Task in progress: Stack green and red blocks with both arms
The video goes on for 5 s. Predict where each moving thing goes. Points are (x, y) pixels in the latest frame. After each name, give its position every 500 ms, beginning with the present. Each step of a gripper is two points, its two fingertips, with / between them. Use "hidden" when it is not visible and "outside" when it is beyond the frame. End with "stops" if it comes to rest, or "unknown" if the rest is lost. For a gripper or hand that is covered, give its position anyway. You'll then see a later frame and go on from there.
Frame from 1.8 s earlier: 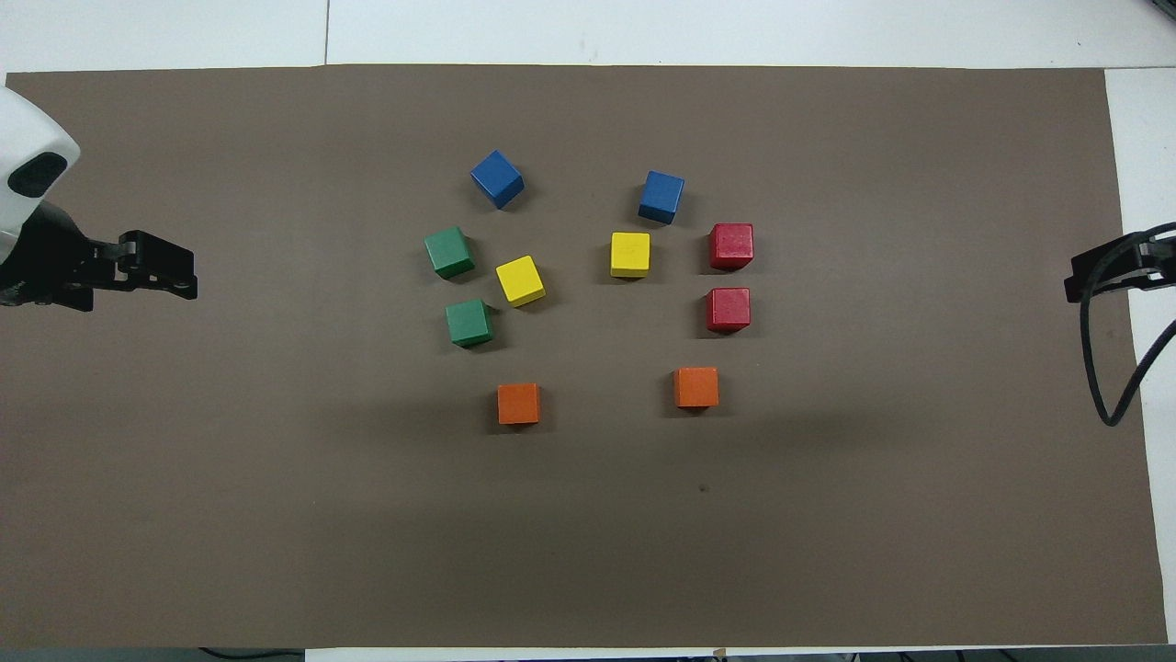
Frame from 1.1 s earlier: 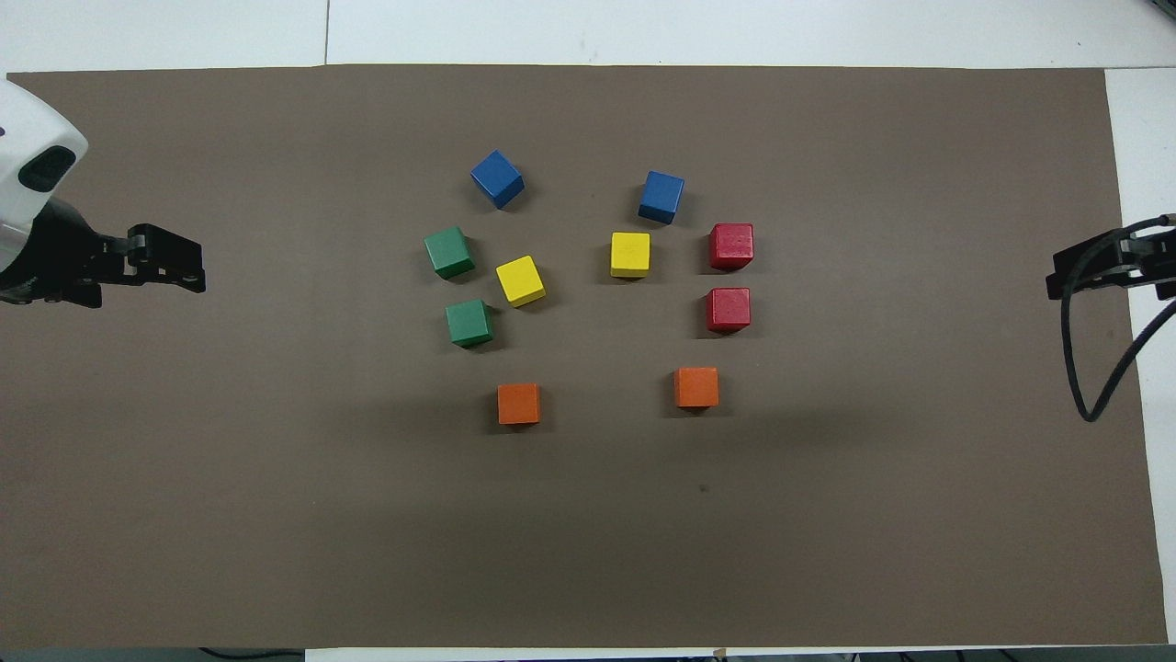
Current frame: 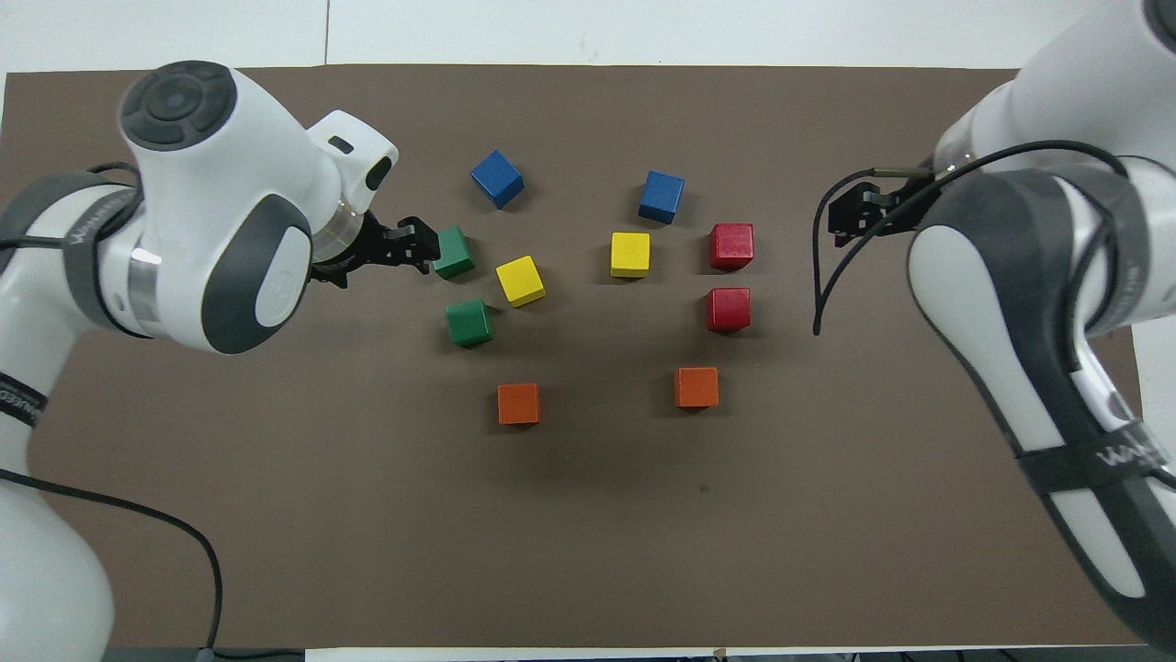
green block: (469, 324) (469, 324) (469, 324) (469, 324) (469, 324) (458, 322) (357, 309) (257, 295) (243, 291) stops
red block: (728, 309) (728, 309) (728, 309) (728, 309) (728, 309) (728, 309) (727, 308) (751, 288) (863, 238) (933, 282) (928, 301)
robot's left gripper: (418, 262)/(343, 276) (484, 289)/(416, 304) (491, 299)/(426, 314) (492, 304)/(430, 323) (495, 304)/(434, 324) (482, 309)/(446, 321) (373, 291)/(334, 301) (268, 280)/(230, 284) (262, 283)/(224, 285) (266, 286)/(229, 287) (272, 276)/(209, 278)
robot's right gripper: (925, 245)/(841, 238) (802, 266)/(730, 256) (791, 277)/(722, 267) (770, 293)/(703, 283) (749, 301)/(685, 291) (761, 310)/(699, 299) (751, 311)/(696, 302) (757, 292)/(719, 286) (886, 237)/(846, 235) (940, 283)/(902, 285) (938, 318)/(901, 321)

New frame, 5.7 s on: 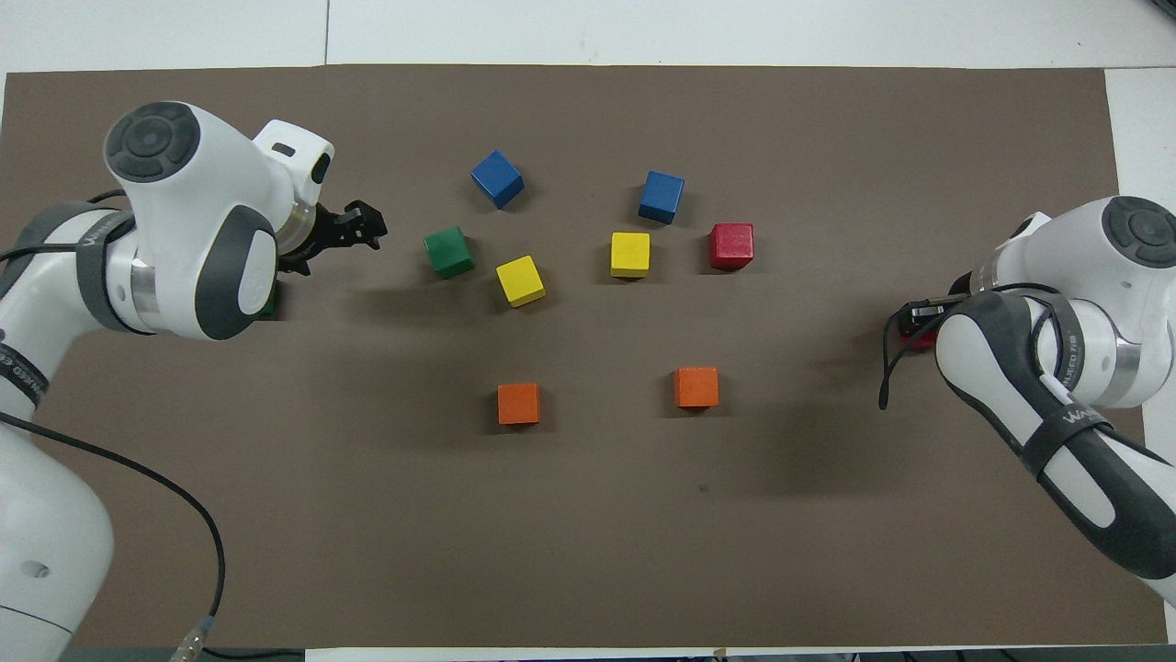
green block: (448, 252) (448, 252) (448, 252) (448, 252) (448, 252) (449, 252) (425, 252) (336, 257) (226, 273) (190, 282) (206, 280)
robot's left gripper: (365, 240)/(301, 264) (445, 234)/(383, 261) (462, 224)/(401, 249) (470, 225)/(410, 249) (480, 233)/(421, 256) (478, 240)/(425, 260) (462, 252)/(428, 265) (340, 249)/(298, 255) (194, 283)/(151, 282) (217, 287)/(178, 283) (236, 280)/(197, 280)
robot's right gripper: (940, 326)/(904, 328) (957, 322)/(897, 326) (983, 275)/(911, 279) (899, 226)/(823, 234) (809, 223)/(741, 228) (773, 212)/(705, 212) (777, 209)/(710, 207) (768, 221)/(703, 219) (766, 233)/(702, 231) (764, 241)/(702, 239) (753, 246)/(716, 245)

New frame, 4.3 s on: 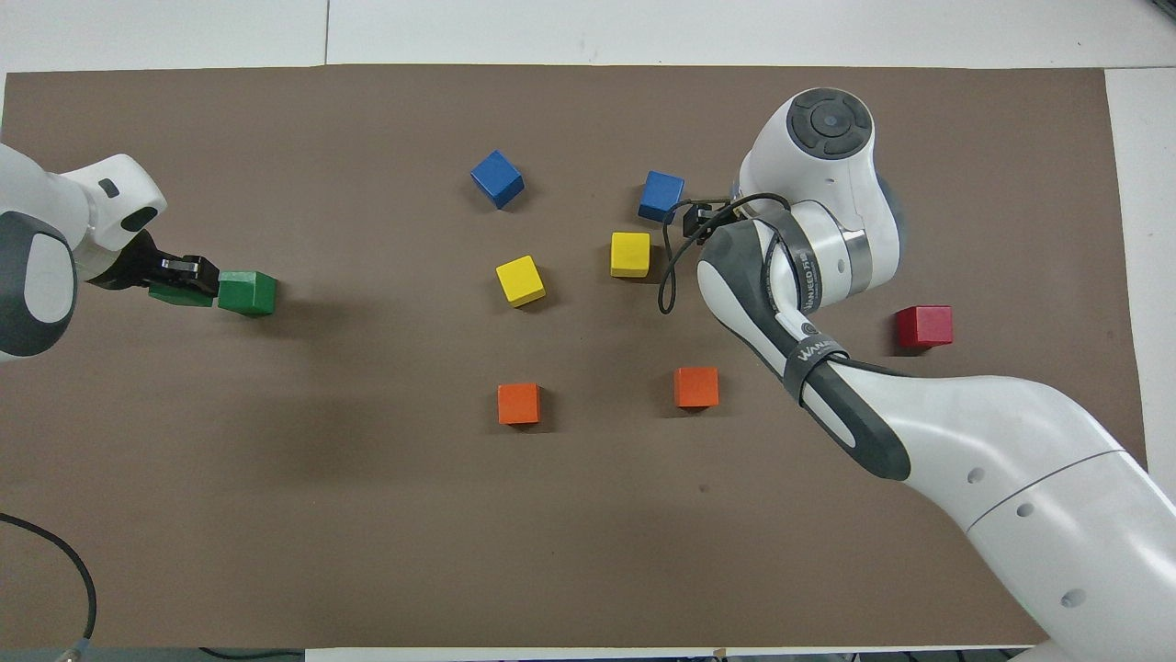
green block: (182, 283) (202, 280) (211, 281) (215, 281) (217, 282) (221, 286) stops
red block: hidden hidden hidden (878, 250) (942, 298) (957, 310) (954, 316) (948, 320) stops
robot's left gripper: (206, 285)/(166, 283) (228, 280)/(190, 280) (239, 283)/(201, 282) (238, 281)/(200, 283) (241, 283)/(203, 286) (243, 285)/(206, 288) (246, 288)/(209, 290) (257, 284)/(200, 290) (261, 279)/(195, 286) (216, 282)/(140, 288) (157, 334)/(67, 340)
robot's right gripper: (765, 239)/(702, 237) (750, 244)/(713, 243) (789, 227)/(749, 224) (915, 236)/(870, 237) (959, 292)/(914, 294) (980, 302)/(937, 303) (975, 310)/(933, 311) (970, 316)/(929, 316) stops

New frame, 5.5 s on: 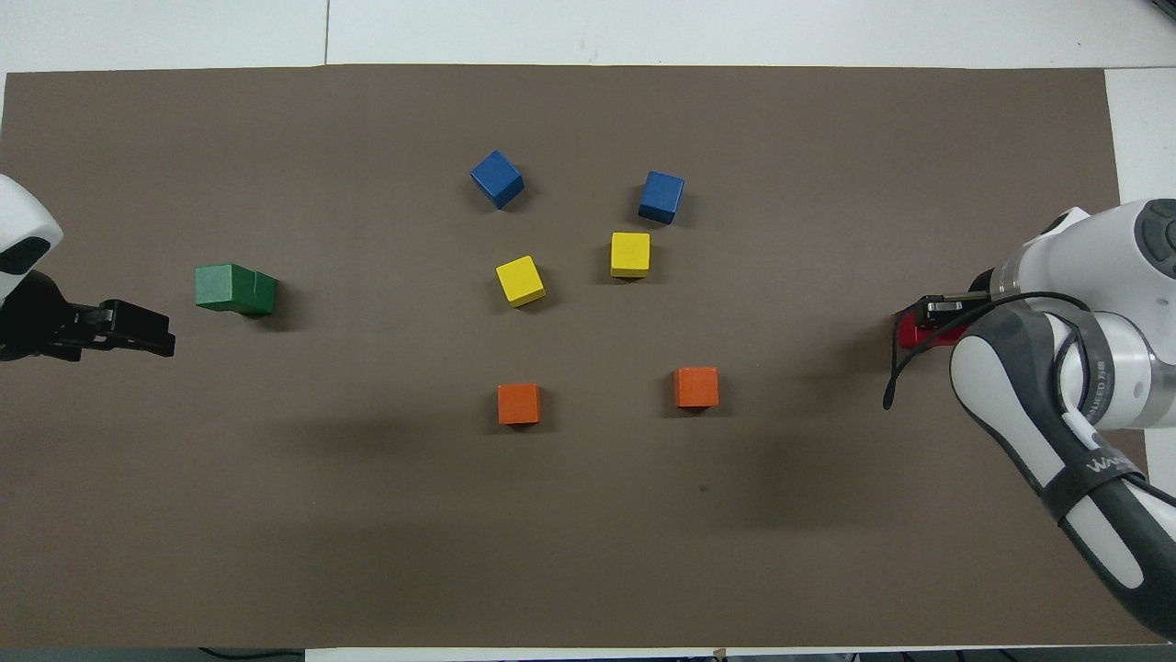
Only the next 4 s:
robot's left gripper: (163, 344)/(74, 349) (169, 344)/(80, 349) (161, 326)/(66, 328) (167, 325)/(73, 327) (175, 325)/(81, 326) (181, 325)/(88, 325) (176, 318)/(81, 317) (187, 319)/(92, 316) (187, 319)/(92, 316)
robot's right gripper: (963, 321)/(922, 321) (962, 321)/(922, 321) (980, 319)/(911, 319) (988, 304)/(917, 304) (1047, 243)/(964, 244) (1088, 279)/(995, 279) (1116, 300)/(1016, 301) (1117, 306)/(1017, 307) (1126, 312)/(1024, 313)

